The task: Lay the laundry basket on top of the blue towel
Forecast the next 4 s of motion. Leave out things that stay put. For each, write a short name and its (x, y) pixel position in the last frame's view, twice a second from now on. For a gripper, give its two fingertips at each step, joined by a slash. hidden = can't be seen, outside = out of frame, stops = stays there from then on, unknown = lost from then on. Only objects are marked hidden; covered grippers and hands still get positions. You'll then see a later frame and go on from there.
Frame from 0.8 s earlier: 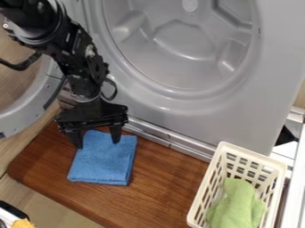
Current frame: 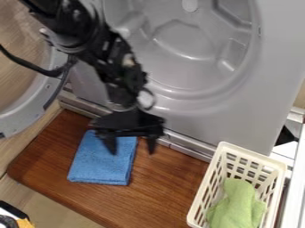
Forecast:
white plastic laundry basket: (238, 197) (238, 197) (237, 197) (235, 198) (231, 197) (224, 185) (182, 164) (144, 154) (125, 155)
green cloth: (236, 208) (236, 208) (235, 208) (233, 209) (229, 208) (219, 198) (179, 175) (142, 164) (124, 165)
black robot gripper: (113, 154)/(152, 154) (163, 176)/(202, 183) (180, 187)/(210, 194) (188, 194)/(206, 199) (191, 198)/(202, 201) (184, 185)/(196, 189) (143, 162)/(154, 167) (107, 151)/(119, 156) (90, 152)/(102, 157)

